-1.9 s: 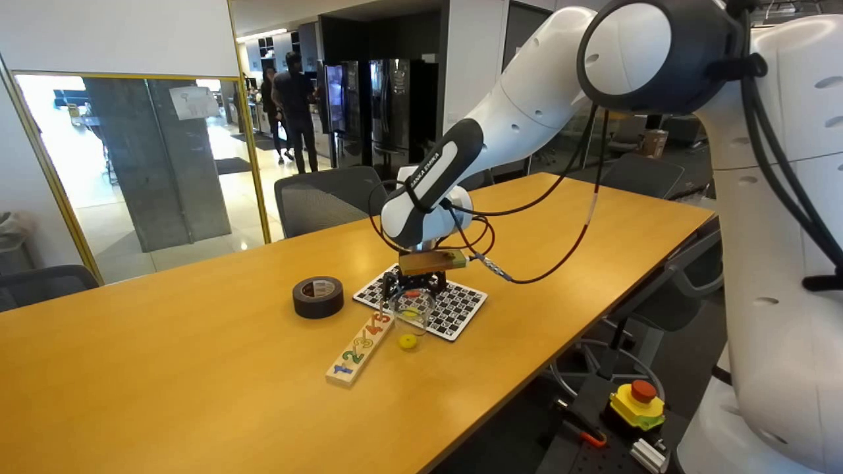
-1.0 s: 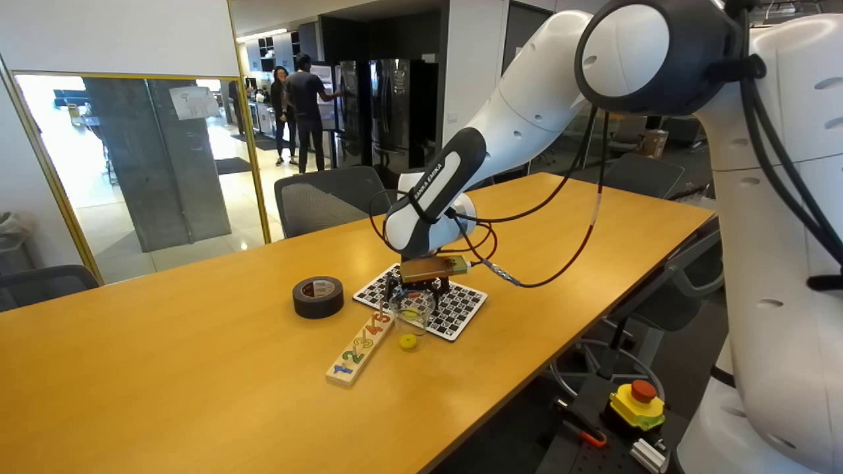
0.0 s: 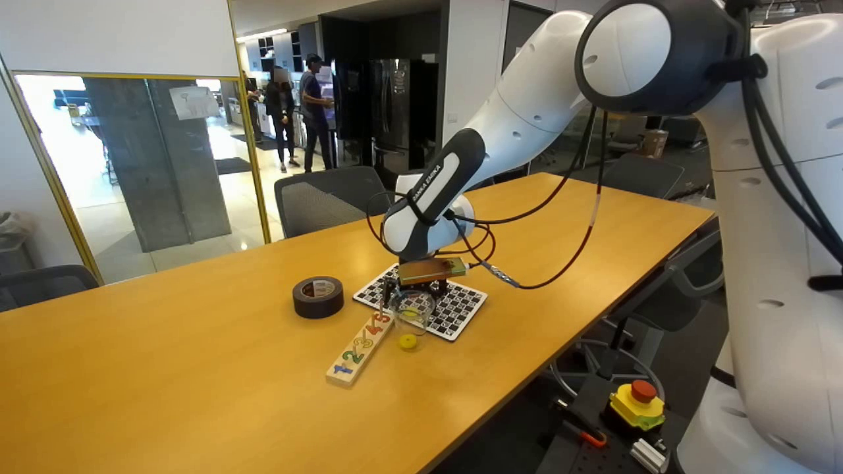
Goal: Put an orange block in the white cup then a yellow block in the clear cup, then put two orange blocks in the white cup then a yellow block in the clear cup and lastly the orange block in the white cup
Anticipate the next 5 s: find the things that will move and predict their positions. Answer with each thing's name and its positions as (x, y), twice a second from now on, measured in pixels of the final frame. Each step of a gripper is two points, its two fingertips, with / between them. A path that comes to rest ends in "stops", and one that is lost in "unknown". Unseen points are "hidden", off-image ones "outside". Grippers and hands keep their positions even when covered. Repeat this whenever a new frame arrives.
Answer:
yellow round block: (411, 313) (413, 312) (414, 307) (413, 300) (413, 292) (412, 285) (415, 303) (414, 338) stops
gripper: (432, 310)/(398, 317) (425, 313)/(404, 317) (422, 312)/(407, 315) (426, 289)/(410, 292) (424, 276)/(408, 280) (420, 286)/(403, 290) (422, 297)/(405, 302) (431, 289)/(402, 296) (435, 261)/(399, 266) (431, 274)/(397, 279) (433, 289)/(401, 295)

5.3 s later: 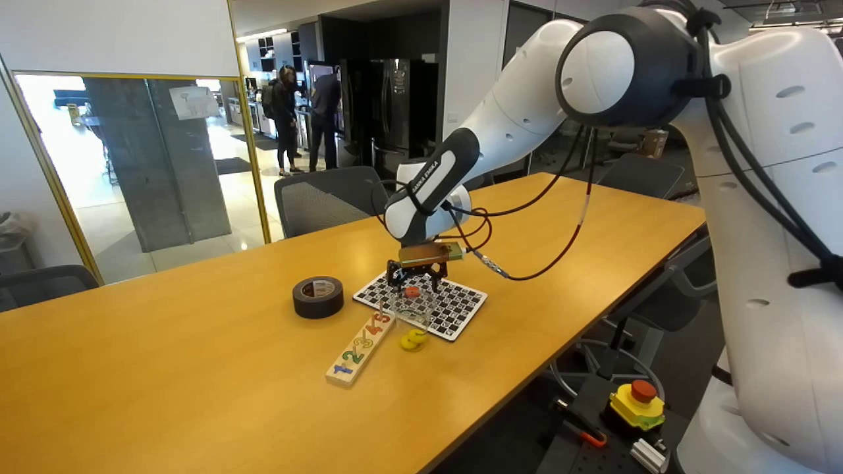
orange round block: (412, 292) (412, 292) (412, 292) (412, 292) (414, 282) (419, 260) (423, 238) (426, 235) (427, 237) hidden hidden
gripper: (433, 291)/(401, 297) (431, 289)/(400, 294) (429, 291)/(398, 296) (421, 291)/(404, 294) (421, 284)/(407, 286) (424, 246)/(410, 248) (429, 233)/(416, 234) (434, 235)/(421, 236) (437, 235)/(418, 237) (445, 222)/(416, 226) (473, 216)/(445, 222)

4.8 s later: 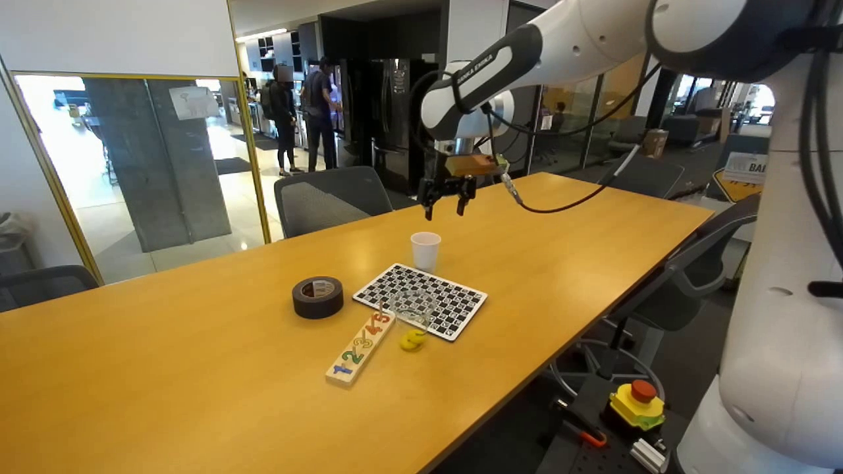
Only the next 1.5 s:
gripper: (459, 215)/(430, 220) (495, 222)/(470, 231) (531, 235)/(508, 249) (552, 239)/(530, 254)

